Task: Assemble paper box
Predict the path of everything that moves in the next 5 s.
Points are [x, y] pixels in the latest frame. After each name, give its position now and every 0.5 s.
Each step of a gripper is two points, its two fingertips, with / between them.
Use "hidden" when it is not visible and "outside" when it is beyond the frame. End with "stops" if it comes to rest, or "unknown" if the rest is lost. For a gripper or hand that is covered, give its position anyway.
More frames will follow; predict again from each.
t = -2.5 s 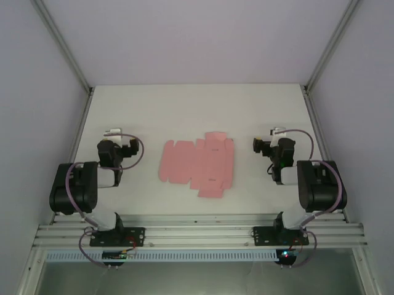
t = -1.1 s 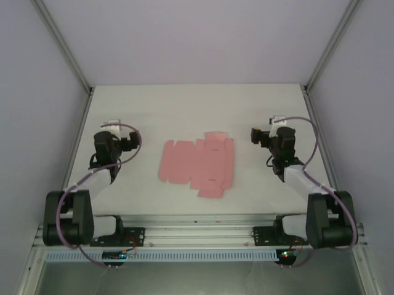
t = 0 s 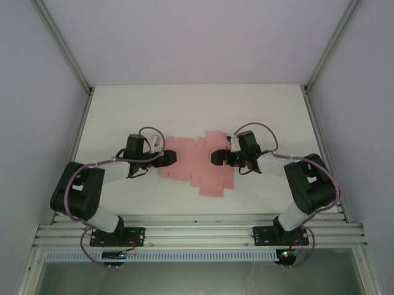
pink paper box: [200, 162] [203, 153] [202, 139] [200, 136] [198, 137] [198, 152] [198, 170] [200, 173] [202, 171] [200, 170] [198, 168]
robot's left gripper: [163, 156]/[177, 155] [184, 156]/[184, 156] [177, 145]/[177, 145] [171, 147]/[171, 147] [164, 143]/[170, 147] [135, 153]/[155, 149] [143, 153]/[163, 149] [153, 141]/[172, 138] [168, 143]/[187, 144] [169, 144]/[188, 146] [144, 156]/[163, 154]
robot's right gripper: [213, 157]/[227, 157] [217, 154]/[232, 154] [240, 146]/[255, 146] [236, 144]/[241, 140] [234, 143]/[234, 142] [231, 157]/[231, 157] [219, 146]/[219, 145] [214, 146]/[214, 145] [214, 144]/[215, 144] stops

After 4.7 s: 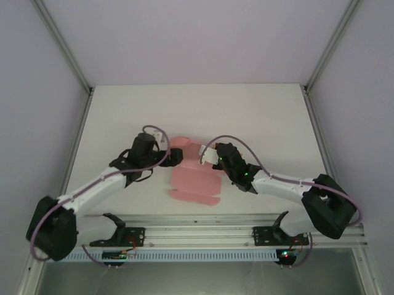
pink paper box: [198, 170] [198, 167] [198, 167] [197, 170] [198, 169] [201, 165] [206, 171] stops
robot's left gripper: [161, 149]/[180, 150] [140, 167]/[159, 162] [154, 156]/[170, 153] [167, 155]/[185, 158] [166, 152]/[184, 156] [132, 152]/[152, 148] [138, 156]/[157, 152] [164, 153]/[178, 155] [173, 153]/[186, 158] [175, 159]/[185, 164] [185, 154]/[192, 159]

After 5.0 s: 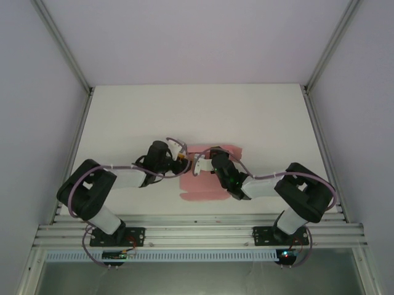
pink paper box: [208, 170] [207, 170] [207, 168] [207, 168] [207, 170] [207, 171] [208, 174] [208, 176] [206, 176] [199, 167] [197, 169]
robot's left gripper: [185, 154]/[192, 159] [187, 152]/[188, 152] [186, 149]/[187, 149] [184, 150]/[190, 151] [188, 150]/[188, 150] [192, 152]/[192, 152] [197, 153]/[198, 154] [196, 155]/[200, 157] [196, 154]/[196, 154] [185, 147]/[186, 147] [179, 149]/[180, 149]
robot's right gripper: [213, 147]/[213, 146] [214, 146]/[214, 146] [214, 146]/[215, 145] [216, 146]/[216, 146] [215, 146]/[215, 145] [215, 147]/[228, 132] [212, 141]/[226, 133] [207, 152]/[219, 144] [206, 152]/[218, 144] [223, 142]/[244, 134] [229, 149]/[249, 144]

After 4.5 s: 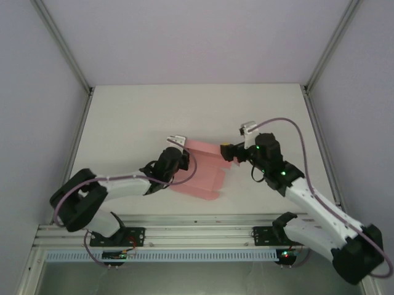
pink paper box: [199, 167] [197, 169] [195, 171] [194, 168] [193, 167] [193, 167] [193, 167] [189, 168] [187, 165] [186, 169] [187, 172]
robot's left gripper: [185, 146]/[186, 147] [179, 149]/[180, 149] [181, 151]/[182, 151] [178, 151]/[179, 151] [169, 150]/[169, 150] [168, 151]/[169, 150] [170, 152]/[171, 152] [169, 153]/[170, 153] [163, 150]/[164, 149] [165, 152]/[166, 152] [168, 154]/[168, 154]
robot's right gripper: [224, 142]/[245, 134] [228, 149]/[249, 144] [213, 151]/[232, 145] [217, 150]/[236, 145] [235, 163]/[255, 161] [223, 156]/[241, 152] [212, 150]/[229, 143] [201, 155]/[218, 147] [218, 155]/[236, 146] [236, 143]/[255, 139] [208, 158]/[220, 149]

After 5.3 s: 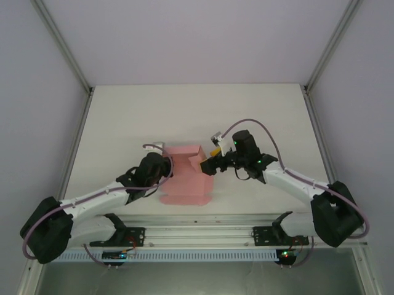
pink paper box: [187, 173] [187, 168] [187, 170] [191, 166] [195, 162] [195, 162] [192, 163] [188, 164] [183, 165] [186, 165] [190, 166]
robot's left gripper: [170, 157]/[171, 157] [170, 152]/[171, 152] [169, 153]/[170, 153] [170, 153]/[171, 153] [171, 151]/[172, 151] [168, 153]/[169, 153] [168, 150]/[169, 150] [170, 139]/[170, 140] [186, 142]/[186, 143] [196, 148]/[196, 155] [202, 132]/[205, 153]
robot's right gripper: [199, 163]/[211, 152] [202, 158]/[216, 146] [208, 160]/[220, 148] [199, 153]/[206, 144] [207, 136]/[208, 135] [206, 135]/[208, 134] [198, 149]/[214, 139] [218, 142]/[238, 135] [249, 154]/[270, 157] [251, 157]/[271, 161] [248, 156]/[268, 159]

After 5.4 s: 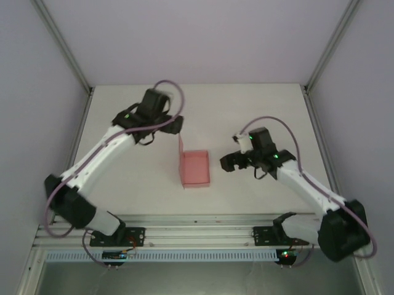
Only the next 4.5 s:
pink paper box: [193, 166] [196, 161] [198, 156] [201, 153] [201, 154] [201, 155] [201, 155] [200, 155] [201, 151] [201, 143]
robot's left gripper: [154, 112]/[178, 119] [126, 155]/[148, 150] [124, 156]/[146, 151] [134, 155]/[155, 150] [150, 149]/[170, 150] [168, 131]/[184, 140] [175, 138]/[182, 144] [180, 140]/[180, 141] [181, 135]/[181, 135] [182, 128]/[182, 128]
robot's right gripper: [223, 159]/[241, 152] [189, 154]/[198, 141] [197, 151]/[198, 150] [218, 161]/[219, 161] [211, 157]/[226, 156] [211, 143]/[228, 131] [214, 140]/[225, 129] [219, 138]/[220, 137] [222, 134]/[222, 133] [220, 129]/[220, 129]

